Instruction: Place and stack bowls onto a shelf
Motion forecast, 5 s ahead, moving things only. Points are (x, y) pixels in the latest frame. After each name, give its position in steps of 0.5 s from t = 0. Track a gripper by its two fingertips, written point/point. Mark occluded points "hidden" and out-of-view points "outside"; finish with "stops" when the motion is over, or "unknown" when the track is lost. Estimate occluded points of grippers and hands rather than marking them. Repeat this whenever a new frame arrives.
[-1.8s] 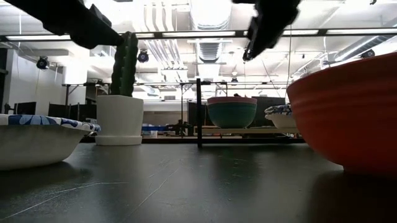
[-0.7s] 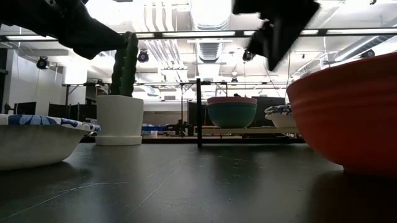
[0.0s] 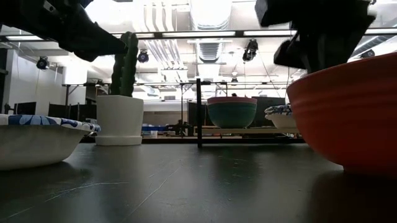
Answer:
red bowl: (360, 113) (360, 113) (312, 48) (240, 56) (234, 87) (231, 102) stops
left gripper: (127, 49)/(125, 50) (127, 50)/(125, 51) (128, 49)/(126, 50) (128, 49)/(126, 50) (128, 49)/(126, 50) (128, 50)/(126, 51) (128, 50)/(126, 51) (128, 50)/(126, 51) (128, 50)/(126, 51) (128, 50)/(126, 52) (123, 56)/(120, 56)
right gripper: (277, 63)/(316, 90) (304, 102)/(323, 108) (297, 31)/(305, 32) (249, 50)/(254, 51) (249, 84)/(253, 85) (242, 94)/(245, 95) (235, 85)/(239, 87) (230, 85)/(233, 86) (225, 76)/(228, 77) (224, 71)/(226, 72) (228, 59)/(230, 61)

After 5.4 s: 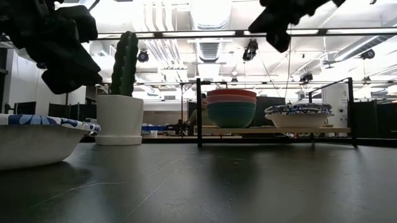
white bowl with blue floral rim: (30, 141) (30, 141) (30, 141) (36, 137) (51, 129) (66, 121) (78, 119) (84, 128) (91, 136) (93, 139) (93, 139)
left gripper: (101, 79)/(98, 71) (71, 89)/(74, 64) (48, 114)/(55, 101) (43, 117)/(51, 112) (67, 88)/(71, 85) (90, 58)/(90, 59) (106, 41)/(103, 43) (110, 41)/(105, 45) (114, 40)/(108, 47) (116, 40)/(110, 47) (106, 47)/(101, 48)
right gripper: (248, 30)/(251, 32) (271, 23)/(276, 25) (267, 50)/(271, 51) (248, 73)/(252, 75) (204, 93)/(209, 95) (161, 112)/(167, 115) (139, 114)/(145, 117) (149, 90)/(155, 93) (159, 65)/(164, 69) (198, 33)/(202, 36) (242, 30)/(245, 31)

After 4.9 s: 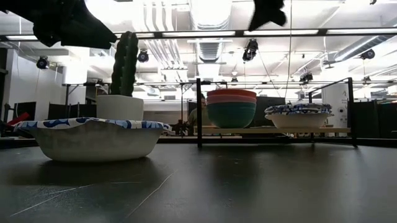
white bowl with blue floral rim: (93, 139) (93, 139) (93, 139) (99, 139) (105, 138) (202, 70) (264, 65) (284, 87) (297, 110) stops
left gripper: (117, 40)/(110, 47) (62, 79)/(65, 53) outside (10, 159)/(29, 156) (5, 151)/(21, 149) (51, 65)/(52, 63) (74, 33)/(71, 34) (77, 30)/(74, 32) (78, 30)/(74, 33) (88, 31)/(85, 34) (96, 32)/(93, 35)
right gripper: (248, 30)/(251, 31) (219, 30)/(222, 33) (164, 59)/(169, 69) (149, 109)/(157, 116) (140, 128)/(147, 132) (216, 60)/(221, 61) (275, 56)/(279, 57) (290, 70)/(295, 71) (296, 84)/(303, 84) (294, 54)/(299, 55) (307, 42)/(323, 53)

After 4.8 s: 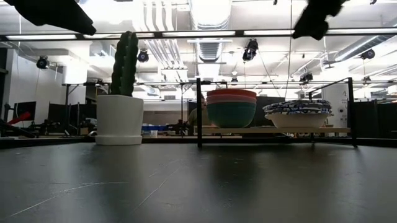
blue bowl: hidden hidden hidden (388, 115) (275, 42) (237, 61) (232, 83) (230, 95) stops
left gripper: (95, 32)/(92, 35) (98, 33)/(95, 37) (98, 33)/(95, 36) (99, 33)/(96, 36) (105, 29)/(102, 32) (106, 28)/(103, 32) (106, 28)/(103, 32) (106, 28)/(103, 32) (106, 28)/(103, 33) (107, 27)/(104, 31) (108, 26)/(105, 30)
right gripper: (292, 37)/(296, 38) (329, 51)/(363, 75) (379, 95)/(393, 107) (386, 100)/(394, 106) (291, 40)/(298, 42) (255, 63)/(259, 64) (247, 80)/(251, 81) (239, 84)/(243, 85) (223, 71)/(226, 72) stops

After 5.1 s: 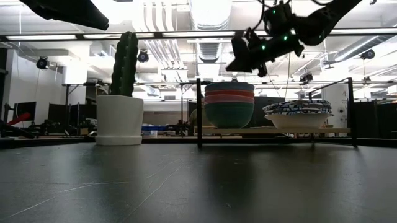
left gripper: (109, 25)/(105, 30) (110, 23)/(107, 28) (110, 21)/(108, 26) (109, 24)/(106, 29) (117, 16)/(115, 20) (107, 33)/(104, 38) (99, 52)/(97, 56) (97, 68)/(95, 71) (91, 54)/(89, 57) (93, 50)/(91, 53) (96, 53)/(93, 56)
right gripper: (225, 69)/(228, 70) (219, 75)/(221, 77) (215, 82)/(218, 83) (216, 65)/(219, 67) (249, 50)/(251, 53) (273, 50)/(275, 54) (284, 50)/(286, 53) (290, 46)/(292, 50) (292, 42)/(294, 46) (310, 20)/(312, 24) (323, 6)/(326, 11)

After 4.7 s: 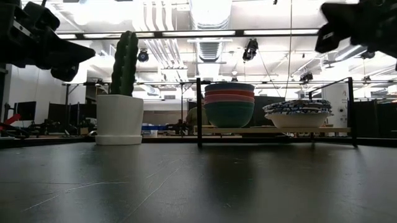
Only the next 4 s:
right gripper: (321, 6)/(323, 11) (325, 6)/(328, 10) (330, 5)/(332, 10) (334, 5)/(336, 9) stops

